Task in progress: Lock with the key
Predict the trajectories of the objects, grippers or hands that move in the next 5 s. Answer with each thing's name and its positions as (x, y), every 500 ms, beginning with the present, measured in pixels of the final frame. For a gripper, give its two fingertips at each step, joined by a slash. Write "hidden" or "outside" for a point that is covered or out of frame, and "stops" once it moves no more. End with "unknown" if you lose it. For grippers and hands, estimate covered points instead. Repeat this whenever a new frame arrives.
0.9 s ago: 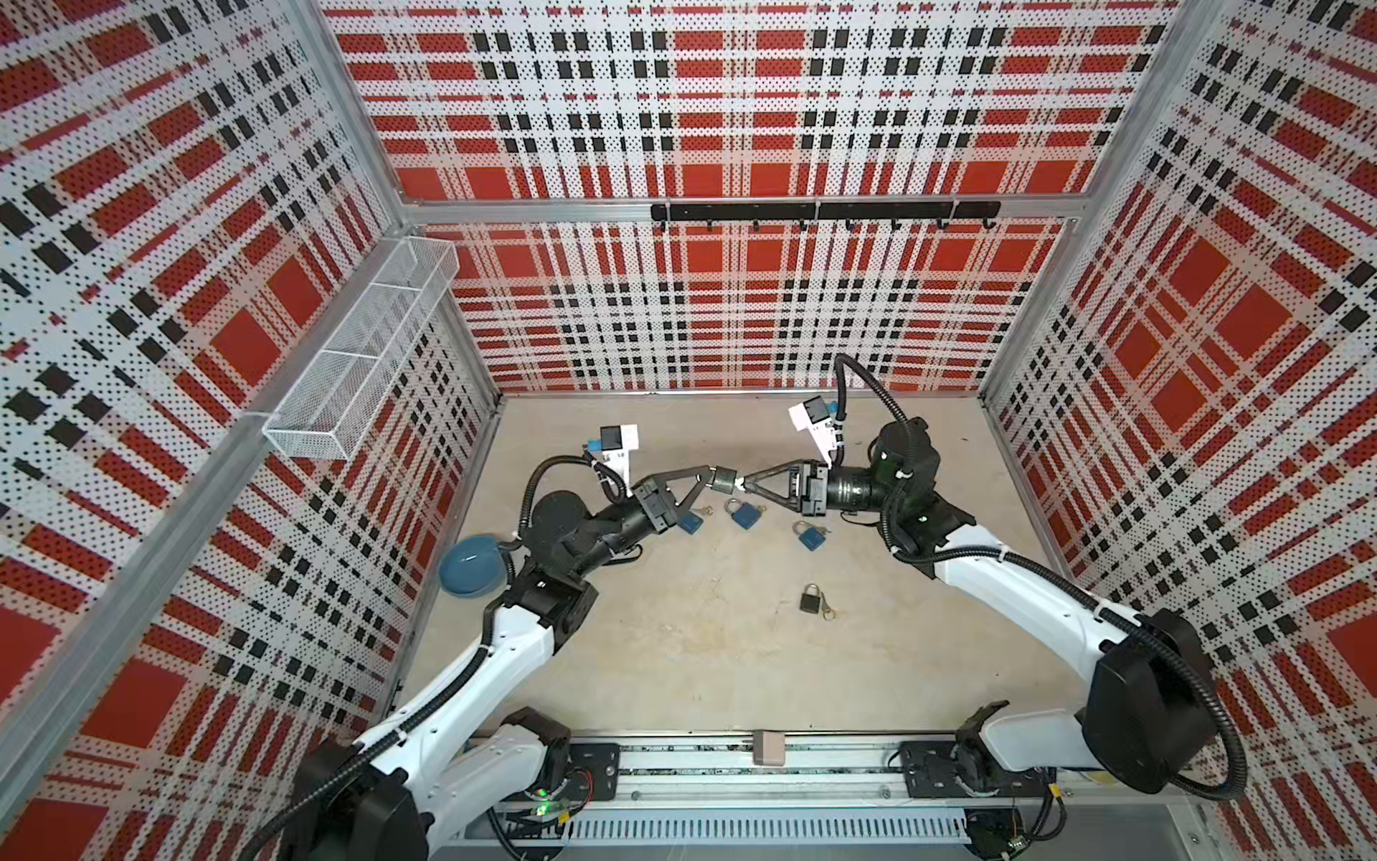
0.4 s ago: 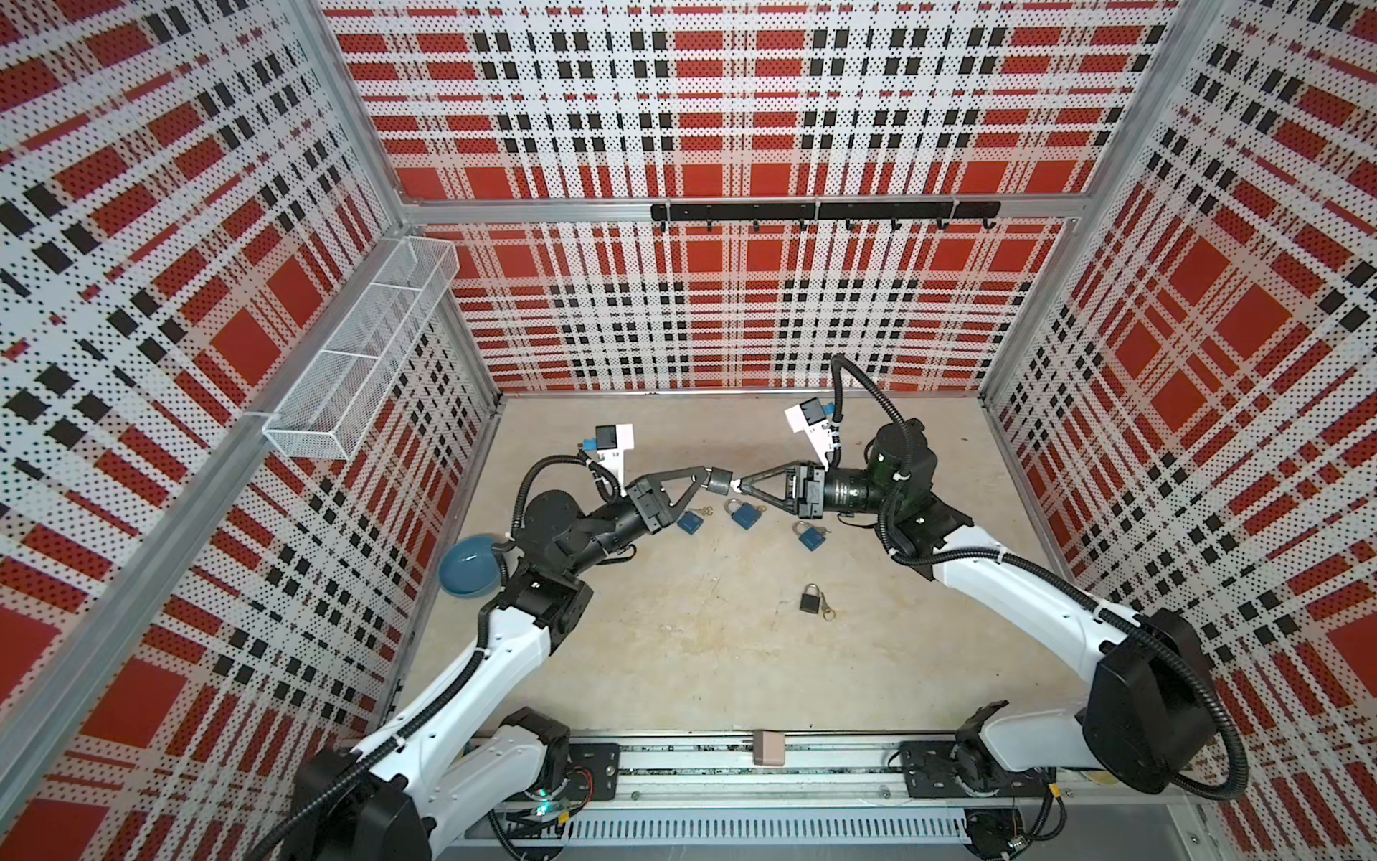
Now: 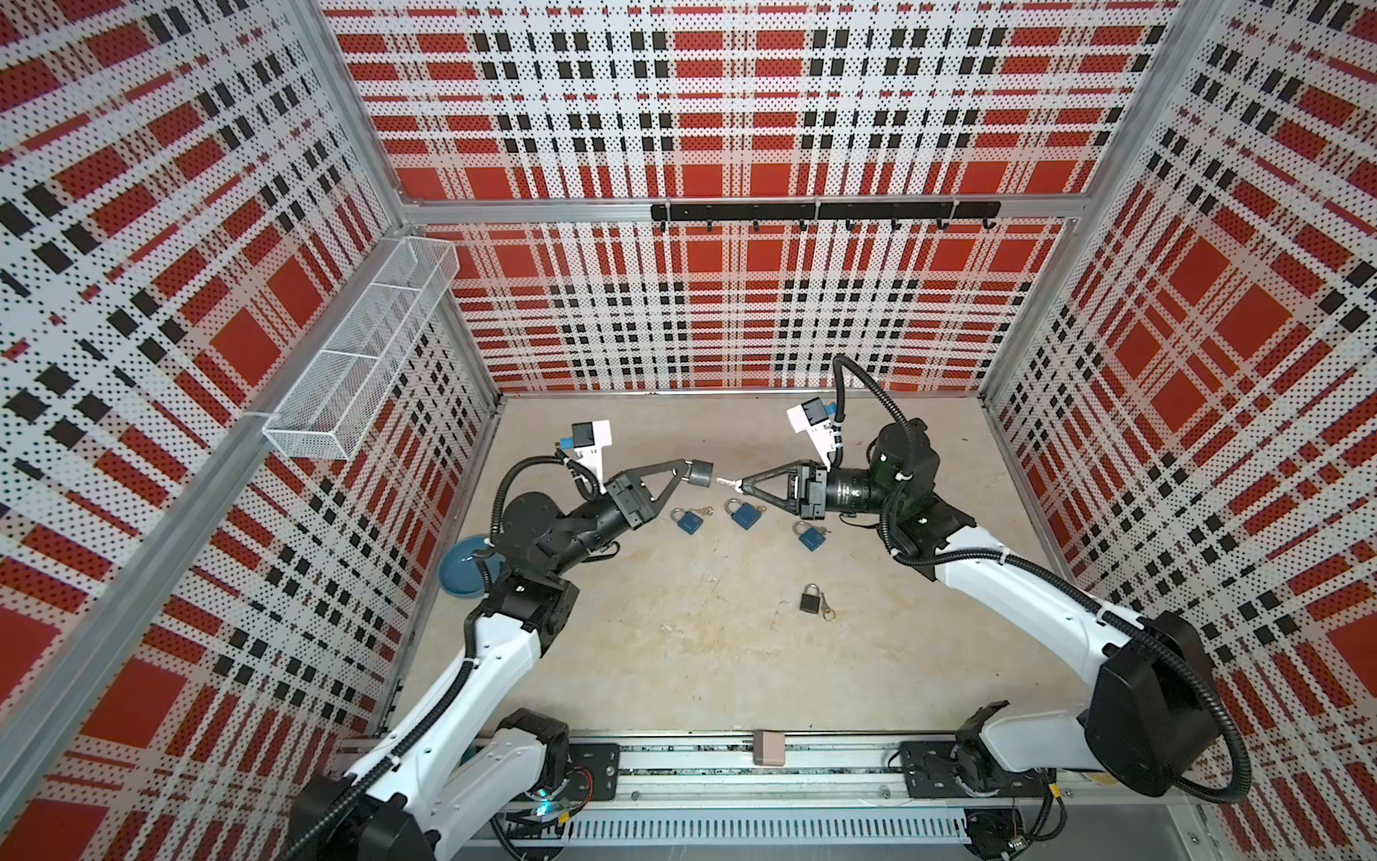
black padlock: (697, 471) (682, 478) (716, 575) (734, 618) stops
small silver key: (731, 482) (755, 480) (800, 495) (801, 505) (802, 523) (795, 538) (779, 570) (762, 595) (757, 601) (759, 610) (763, 615)
robot's left gripper: (680, 462)/(681, 462) (668, 474)/(669, 474) (710, 568)/(711, 568) (731, 614)/(733, 614) (745, 610)/(746, 610) (735, 602)/(748, 602) (698, 572)/(713, 570) (652, 554)/(676, 550) (641, 564)/(665, 558) stops
robot's right gripper: (745, 485)/(745, 485) (770, 484)/(770, 484) (810, 500)/(810, 500) (812, 508)/(812, 508) (809, 524)/(809, 524) (799, 539)/(799, 539) (793, 572)/(793, 572) (771, 597)/(771, 597) (762, 603)/(762, 603) stops

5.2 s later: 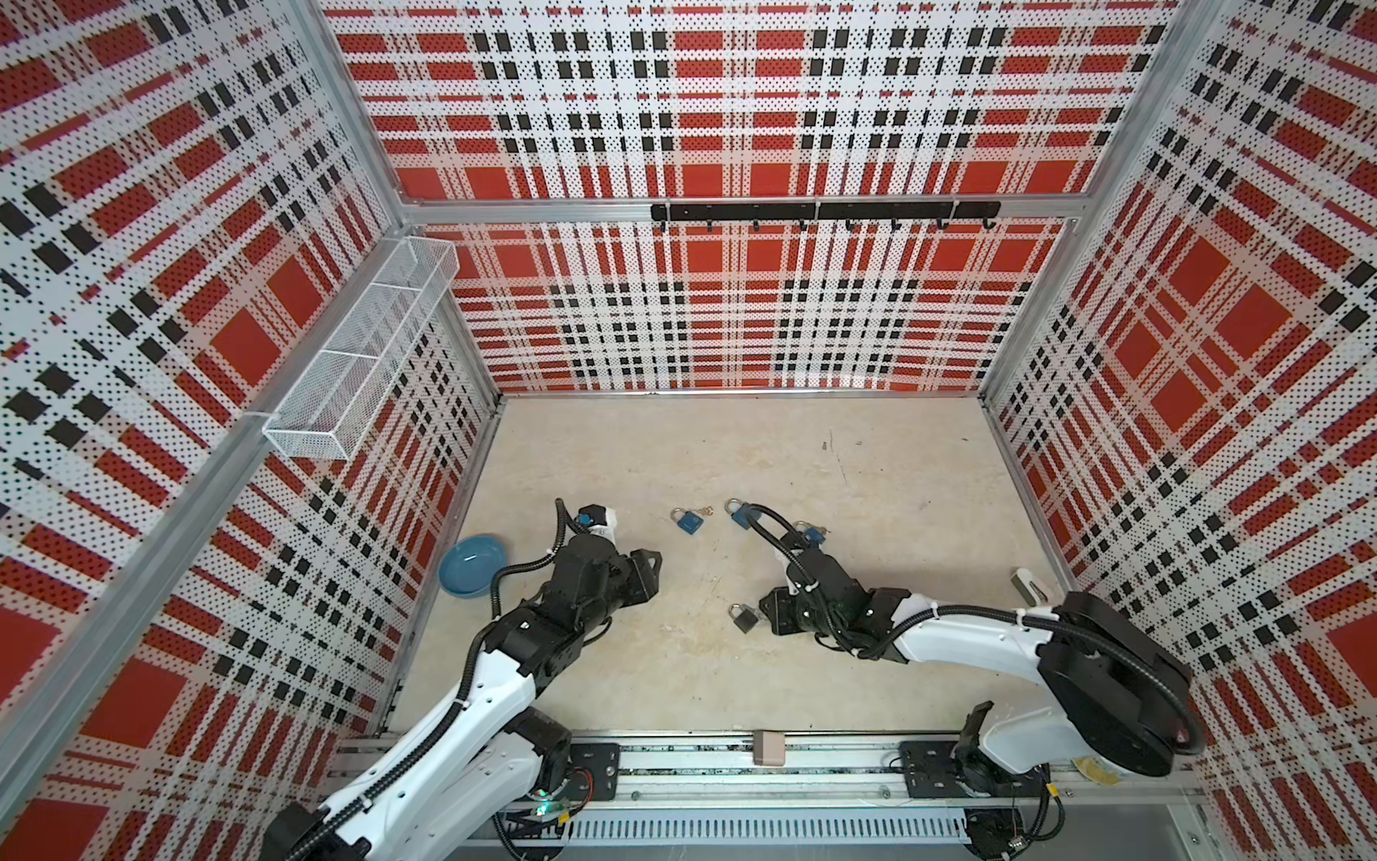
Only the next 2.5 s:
robot's left gripper: (633, 563)/(658, 557) (618, 519)/(649, 516) (581, 492)/(637, 486) (545, 509)/(599, 506) (558, 506)/(609, 507) (561, 498)/(612, 499)
robot's right gripper: (762, 602)/(768, 601) (793, 505)/(833, 499) (890, 480)/(945, 484) (912, 510)/(968, 514) (907, 503)/(959, 507) (902, 502)/(953, 504)

